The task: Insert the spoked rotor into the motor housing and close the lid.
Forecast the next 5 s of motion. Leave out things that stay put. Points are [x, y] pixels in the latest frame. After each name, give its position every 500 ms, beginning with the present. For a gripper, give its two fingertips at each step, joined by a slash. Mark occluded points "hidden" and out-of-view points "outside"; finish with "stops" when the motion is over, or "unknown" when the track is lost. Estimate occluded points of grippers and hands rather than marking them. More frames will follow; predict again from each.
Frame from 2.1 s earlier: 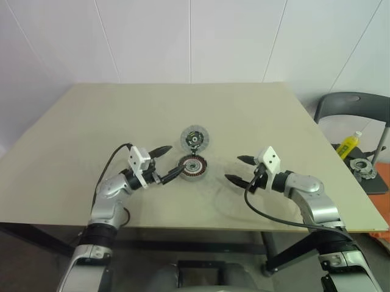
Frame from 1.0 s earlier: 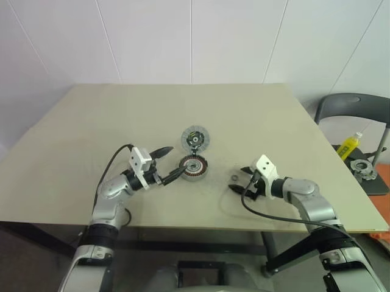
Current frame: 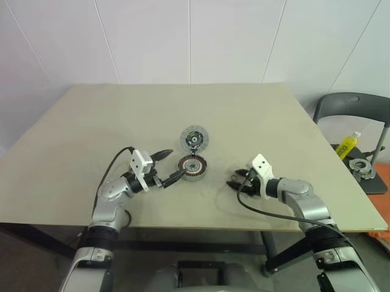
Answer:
small metal bearing ring: [235, 178] [221, 165] [205, 158] [195, 162] [193, 163] stops
right gripper: [235, 172]/[226, 182] [222, 162]/[219, 167] [207, 155]/[203, 160] [196, 159]/[193, 164] [194, 160]/[191, 165] stops

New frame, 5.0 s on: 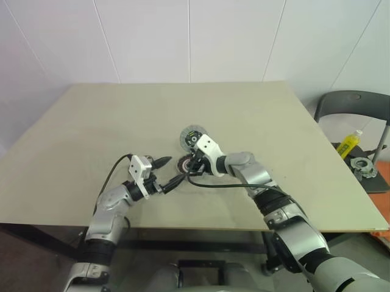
round gray lid with circuit board: [194, 138] [195, 138] [195, 138] [196, 138] [197, 138] [197, 138] [194, 138] [190, 140] [189, 139] stops
left gripper: [172, 158]/[186, 175] [173, 158]/[187, 176] [174, 159]/[188, 177] [175, 159]/[188, 177] [175, 159]/[189, 176] [175, 159]/[189, 176] [176, 160]/[190, 178] [177, 161]/[190, 179] stops
right gripper: [194, 161]/[190, 166] [194, 161]/[191, 166] [195, 161]/[191, 166] [195, 161]/[191, 166] [196, 161]/[193, 166] [196, 161]/[193, 166] [199, 160]/[195, 166] [199, 160]/[196, 165] [198, 161]/[195, 166] [196, 164]/[193, 172] [197, 147]/[196, 155]

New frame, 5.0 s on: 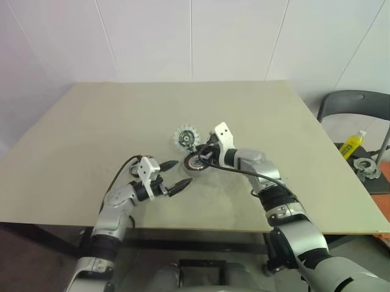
round gray lid with circuit board: [186, 138] [188, 137] [188, 137] [190, 137] [194, 137] stops
spoked rotor: [142, 166] [140, 167] [140, 167] [142, 166] [147, 164] [151, 162] [157, 158] [185, 161] [194, 154] [199, 153] [202, 156]
left gripper: [179, 161]/[193, 179] [170, 168]/[184, 182] [153, 169]/[163, 176] [138, 162]/[142, 165] [143, 158]/[146, 163] [148, 159]/[151, 161] [153, 155]/[155, 158] [181, 158]/[183, 161] [189, 151]/[191, 155] [194, 150]/[196, 153] [197, 151]/[199, 155]
right gripper: [197, 147]/[196, 155] [194, 150]/[193, 152] [198, 154]/[198, 157] [209, 157]/[209, 160] [217, 164]/[217, 167] [225, 165]/[225, 169] [231, 165]/[231, 169] [239, 169]/[239, 171] [237, 168]/[237, 171] [235, 170]/[235, 173] [234, 172]/[234, 174]

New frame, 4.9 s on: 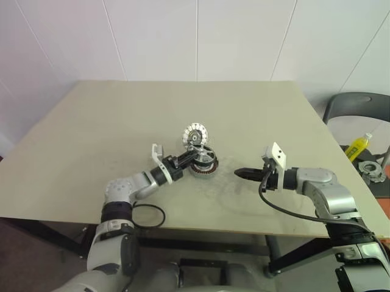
spoked rotor: [202, 156] [203, 157] [204, 158] [204, 158] [204, 159] [204, 160] [204, 160] [205, 159] [204, 159] [204, 161] [205, 163]
left gripper: [197, 151]/[199, 155] [199, 152]/[201, 156] [200, 152]/[202, 156] [200, 152]/[202, 156] [200, 153]/[202, 156] [200, 154]/[202, 158] [200, 155]/[202, 159] [208, 147]/[209, 150] [207, 149]/[208, 152] [204, 148]/[205, 152] [199, 144]/[199, 148]

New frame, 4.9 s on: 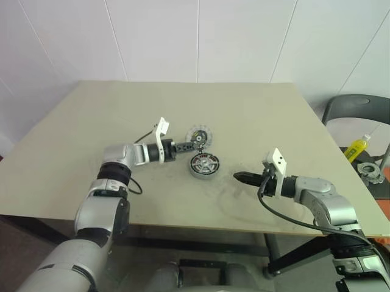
left gripper: [198, 144]/[199, 147] [201, 147]/[201, 150] [203, 154]/[204, 157] [209, 157]/[209, 160] [206, 158]/[207, 161] [201, 154]/[203, 157] [183, 162]/[185, 164] [171, 166]/[172, 168] [170, 167]/[171, 169] [172, 168]/[173, 170] [174, 169]/[175, 171]
right gripper: [233, 174]/[233, 176] [233, 174]/[233, 176] [232, 172]/[232, 175] [231, 173]/[231, 175] [230, 173]/[230, 176] [211, 164]/[211, 167] [205, 168]/[206, 171] [213, 167]/[214, 170] [215, 168]/[216, 172] [215, 171]/[216, 176] [213, 172]/[215, 178]

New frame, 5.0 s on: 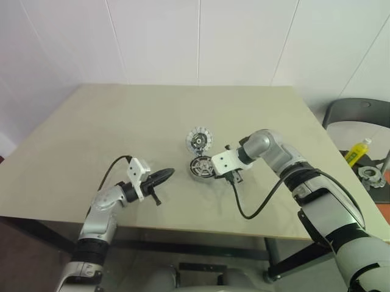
round motor housing with copper coils: [204, 169] [205, 167] [199, 170] [193, 170] stops
round gray lid with circuit board: [199, 141] [212, 137] [213, 145] hidden hidden hidden [219, 160] [219, 159] [218, 159] [205, 160] [193, 162]
spoked rotor: [204, 167] [205, 164] [200, 166] [193, 167] stops
right gripper: [213, 172]/[215, 178] [210, 173]/[211, 178] [207, 175]/[208, 179] [205, 169]/[206, 173] [224, 156]/[225, 160] [243, 143]/[244, 147] [259, 134]/[260, 139] [243, 146]/[244, 150] [226, 157]/[227, 161] [211, 160]/[211, 163] [194, 161]/[194, 163]

